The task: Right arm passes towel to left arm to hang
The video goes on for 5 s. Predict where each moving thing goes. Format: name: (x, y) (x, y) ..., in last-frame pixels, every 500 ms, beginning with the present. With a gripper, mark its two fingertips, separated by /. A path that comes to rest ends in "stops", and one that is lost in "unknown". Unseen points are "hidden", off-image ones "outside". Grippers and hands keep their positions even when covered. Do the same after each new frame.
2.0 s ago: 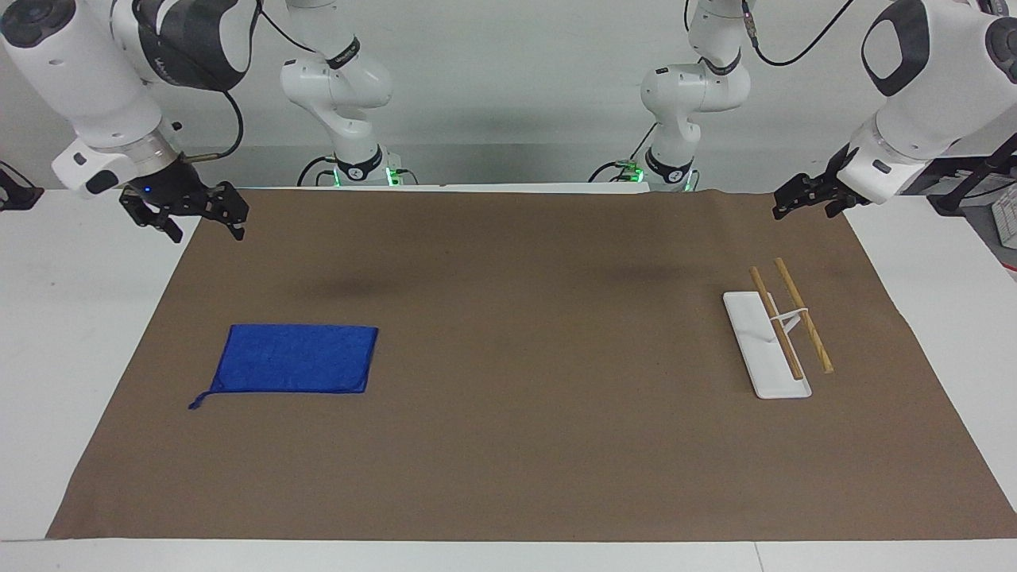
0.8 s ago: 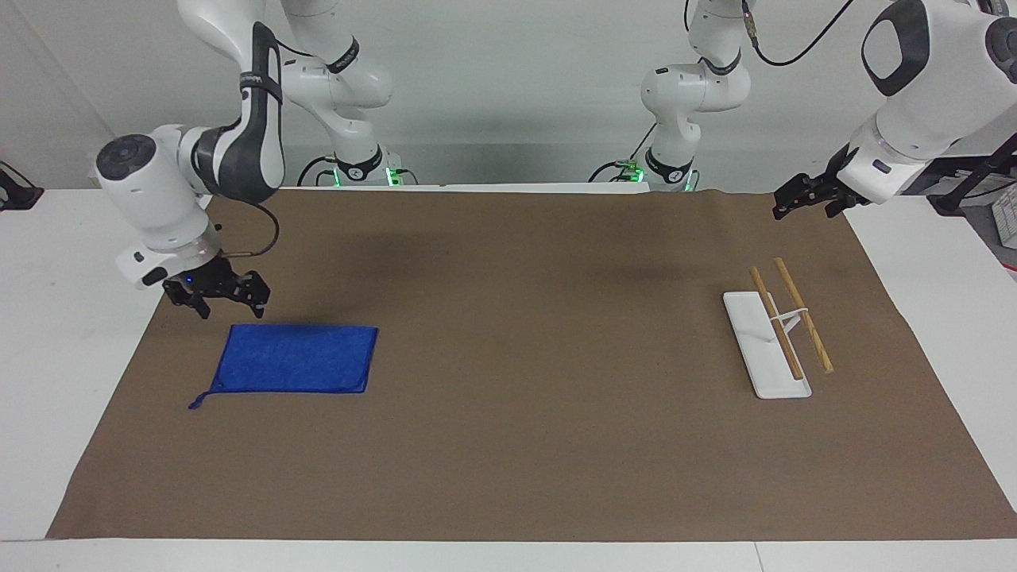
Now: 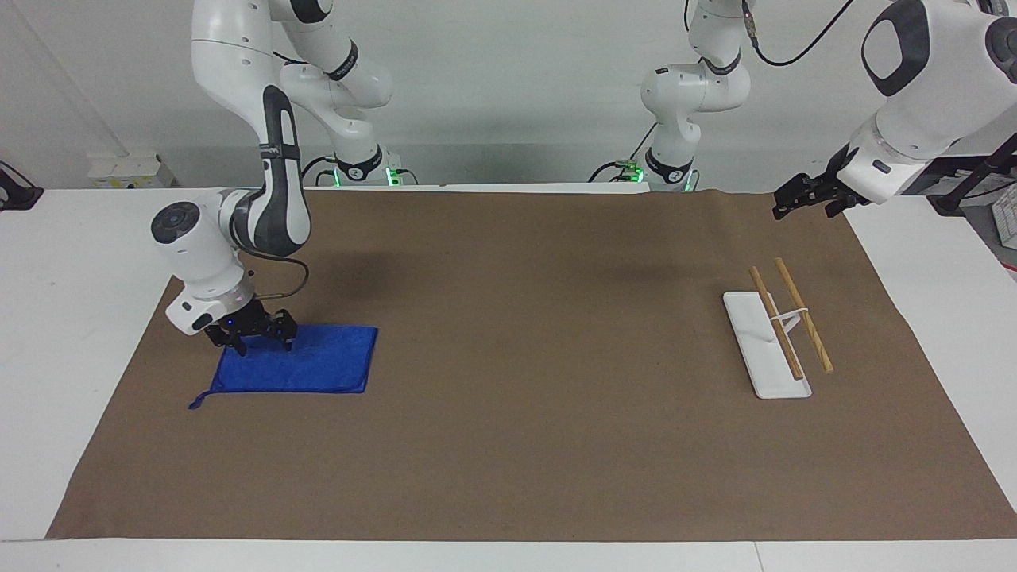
blue towel: (294, 359) (294, 359) (296, 359) (312, 354) (381, 329) (503, 297) (621, 272) (663, 254) stops
robot's left gripper: (780, 215)/(829, 212) (780, 215)/(829, 212) (780, 215)/(829, 212) (780, 215)/(829, 212) (780, 215)/(829, 212) (780, 215)/(829, 211) (748, 247)/(771, 221) (730, 269)/(719, 230) (713, 272)/(695, 232) (695, 268)/(685, 241) (685, 256)/(684, 255)
robot's right gripper: (246, 353)/(289, 349) (250, 359)/(288, 354) (263, 360)/(280, 358) (286, 351)/(288, 351) (374, 310)/(376, 311) (507, 278)/(509, 280) (613, 257)/(614, 258) (652, 239)/(653, 240) stops

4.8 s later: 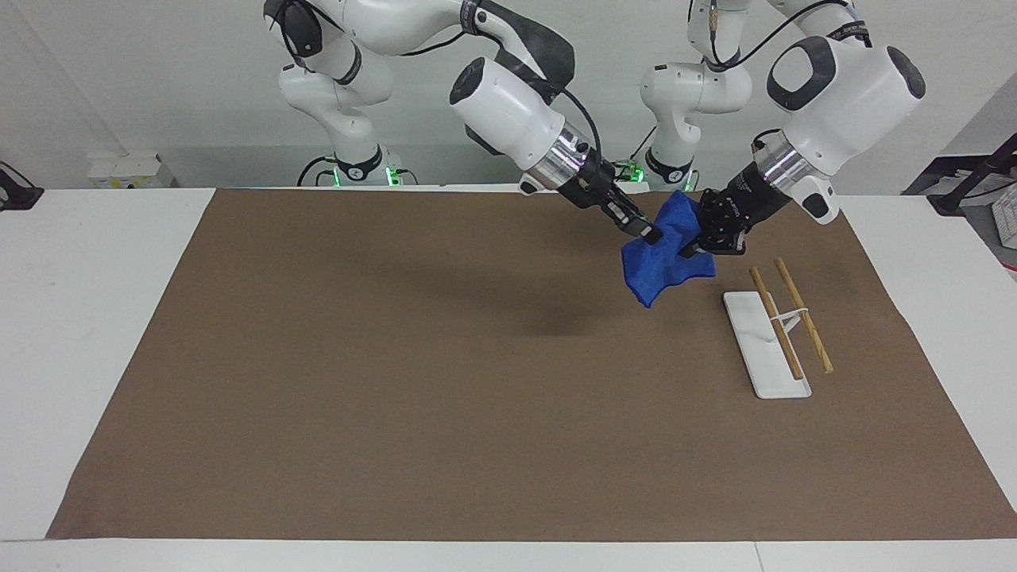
blue towel: (667, 253) (667, 253) (663, 259) (687, 291) (721, 292) (760, 303) (766, 317) (782, 322) (796, 318) (806, 314) (825, 311)
robot's left gripper: (685, 256)/(685, 255) (685, 257)/(685, 256) (686, 258)/(686, 257) (699, 267)/(698, 266) (734, 276)/(734, 276) (773, 288)/(773, 287) (782, 304)/(782, 303) (802, 312)/(802, 311) (821, 308)/(821, 308) (843, 302)/(843, 301) (867, 298)/(867, 297)
robot's right gripper: (657, 237)/(658, 239) (657, 237)/(658, 239) (653, 237)/(658, 244) (592, 254)/(625, 267) (439, 281)/(488, 286) (253, 241)/(307, 244) (182, 237)/(239, 237) (222, 241)/(277, 245) stops

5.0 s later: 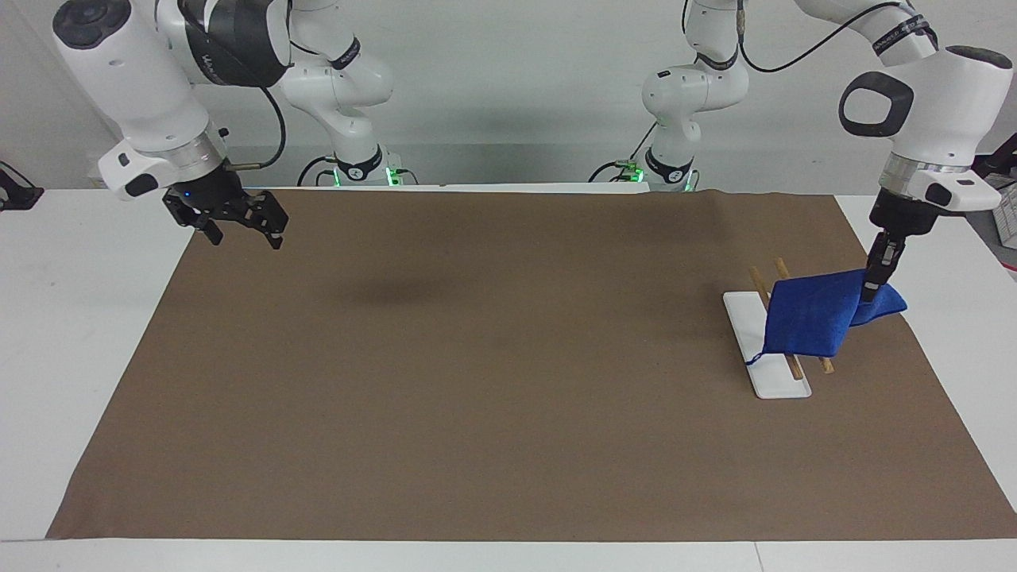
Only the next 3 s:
blue towel: (825, 311) (832, 310) (818, 312) (797, 319) (783, 324) stops
robot's left gripper: (867, 298)/(867, 297) (875, 295)/(875, 295) (863, 299)/(863, 298) (849, 292)/(848, 289) (876, 274)/(876, 248) (865, 247)/(882, 217) (809, 212)/(852, 196)

